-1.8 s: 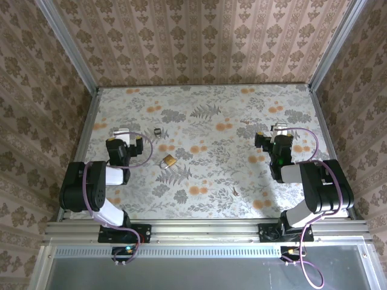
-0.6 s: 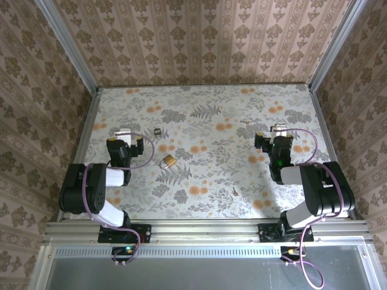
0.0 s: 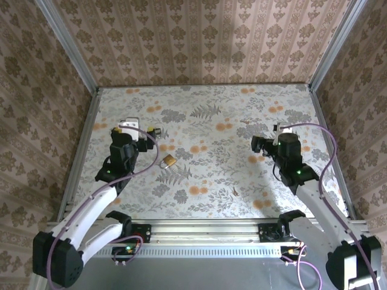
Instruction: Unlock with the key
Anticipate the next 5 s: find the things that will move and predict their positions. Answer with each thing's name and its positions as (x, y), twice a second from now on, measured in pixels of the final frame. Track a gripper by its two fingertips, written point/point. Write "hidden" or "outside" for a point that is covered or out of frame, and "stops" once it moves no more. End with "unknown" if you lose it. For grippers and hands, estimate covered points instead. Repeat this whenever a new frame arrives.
small metal key: (235, 192) (235, 192) (235, 192) hidden hidden hidden hidden (220, 170) (212, 167) (208, 166) (209, 166)
robot's left gripper: (124, 128)/(149, 129) (135, 145)/(157, 145) (157, 146)/(176, 157) (179, 148)/(195, 165) (178, 150)/(195, 168) (177, 151)/(193, 168) (175, 153)/(193, 166) (186, 163)/(198, 161) (200, 168)/(206, 160) (208, 163)/(210, 157) (210, 160)/(210, 160)
robot's right gripper: (257, 136)/(279, 138) (249, 152)/(270, 154) (237, 170)/(255, 171) (235, 194)/(246, 194) (235, 196)/(243, 196) (234, 194)/(240, 194) (235, 190)/(235, 190) (223, 169)/(223, 169) (214, 162)/(214, 162) (212, 165)/(212, 165) (213, 167)/(213, 167)

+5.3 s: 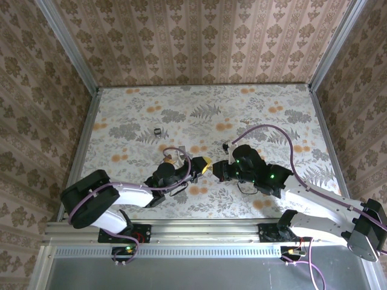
small metal key: (209, 166) (207, 162) (205, 158) (206, 157) (207, 157) (208, 158) (209, 159) (209, 159) (210, 163) (211, 164) (212, 166)
robot's left gripper: (210, 160)/(210, 160) (204, 146)/(204, 146) (206, 149)/(206, 149) (209, 149)/(209, 149) (210, 149)/(210, 149) (211, 148)/(211, 148) (213, 149)/(213, 149) (209, 147)/(213, 150) (170, 142)/(181, 138) (153, 157)/(171, 161) (160, 154)/(174, 164)
robot's right gripper: (212, 167)/(214, 167) (212, 156)/(221, 155) (208, 160)/(211, 158) (205, 164)/(207, 162) (205, 163)/(207, 162) (205, 162)/(207, 161) (208, 160)/(209, 159) (209, 160)/(209, 159) (212, 163)/(212, 163) (212, 164)/(212, 164) (214, 166)/(214, 165)

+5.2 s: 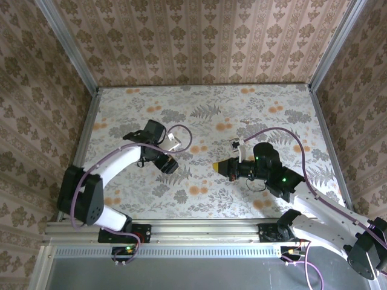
brass padlock: hidden hidden hidden hidden hidden (181, 158) (187, 163) (194, 168) stops
small metal key: (212, 166) (213, 166) (213, 167) (214, 167) (216, 167) (220, 168) (213, 172) (207, 175) (206, 174) stops
robot's left gripper: (163, 156)/(174, 167) (166, 157)/(175, 168) (162, 157)/(171, 167) (163, 157)/(170, 165) (164, 158)/(169, 164) (178, 152)/(182, 161) (192, 164)/(192, 174) (193, 162)/(192, 173) (193, 165)/(193, 175) stops
robot's right gripper: (214, 165)/(214, 165) (215, 166)/(216, 166) (216, 166)/(216, 166) (216, 166)/(216, 166) (217, 166)/(218, 166) (222, 169)/(222, 169) (215, 171)/(215, 171) (210, 176)/(211, 176) (209, 174)/(209, 174) stops

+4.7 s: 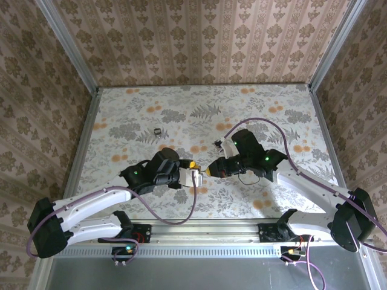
small metal key: (204, 172) (204, 172) (203, 172) (203, 172) (204, 171) (207, 170) (224, 163) (225, 169) (222, 171) (214, 174) (219, 168)
robot's left gripper: (194, 167)/(193, 177) (193, 166)/(193, 177) (193, 166)/(193, 176) (192, 167)/(192, 177) (193, 169)/(193, 179) (194, 170)/(195, 180) (194, 177)/(194, 186) (194, 174)/(194, 183) (196, 170)/(196, 180) (199, 168)/(199, 178) (198, 170)/(197, 181)
robot's right gripper: (207, 172)/(207, 172) (206, 172)/(207, 172) (206, 172)/(206, 172) (205, 172)/(205, 172) (205, 173)/(205, 173) (207, 173)/(207, 173) (226, 164)/(226, 164) (228, 171)/(229, 171) (225, 172)/(225, 172) (216, 175)/(216, 175) (221, 172)/(221, 172)

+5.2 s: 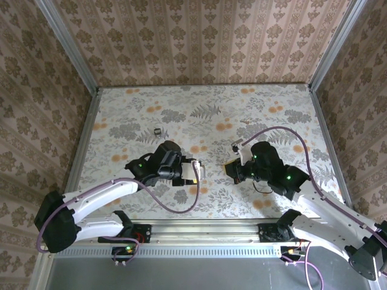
small metal key: (223, 164) (223, 165) (223, 166) (223, 167) (220, 166) (217, 165) (214, 164) (211, 163) (209, 160) (208, 158) (207, 156)
robot's left gripper: (198, 168)/(198, 178) (194, 172)/(194, 181) (194, 175)/(194, 184) (190, 153)/(195, 173) (195, 147)/(205, 149) (209, 157)/(214, 149) (213, 160)/(215, 152) (213, 159)/(214, 156) (213, 158)/(213, 157) (205, 144)/(205, 144) (201, 145)/(201, 145)
robot's right gripper: (224, 166)/(224, 166) (224, 167)/(224, 167) (221, 168)/(221, 168) (225, 167)/(225, 167) (223, 163)/(223, 163) (220, 166)/(221, 166) (215, 165)/(216, 165) (213, 164)/(213, 164) (213, 164)/(214, 164) (223, 154)/(239, 149) (205, 160)/(209, 161)

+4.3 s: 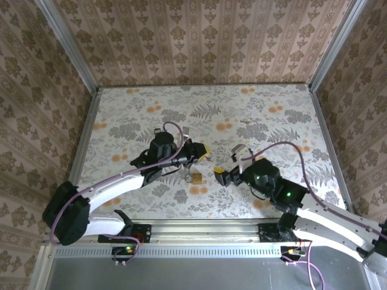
robot's left gripper: (209, 151)/(210, 151) (203, 149)/(203, 149) (203, 143)/(203, 143) (203, 143)/(203, 143) (203, 145)/(203, 145) (203, 145)/(203, 145) (203, 144)/(204, 144) (205, 144)/(205, 144) (207, 146)/(207, 146) stops
robot's right gripper: (216, 167)/(234, 153) (210, 154)/(217, 155) (205, 161)/(208, 161) (204, 159)/(206, 159) (203, 157)/(205, 157) (204, 157)/(205, 157) (204, 157)/(204, 157) (206, 157)/(206, 157) (209, 158)/(209, 158) stops

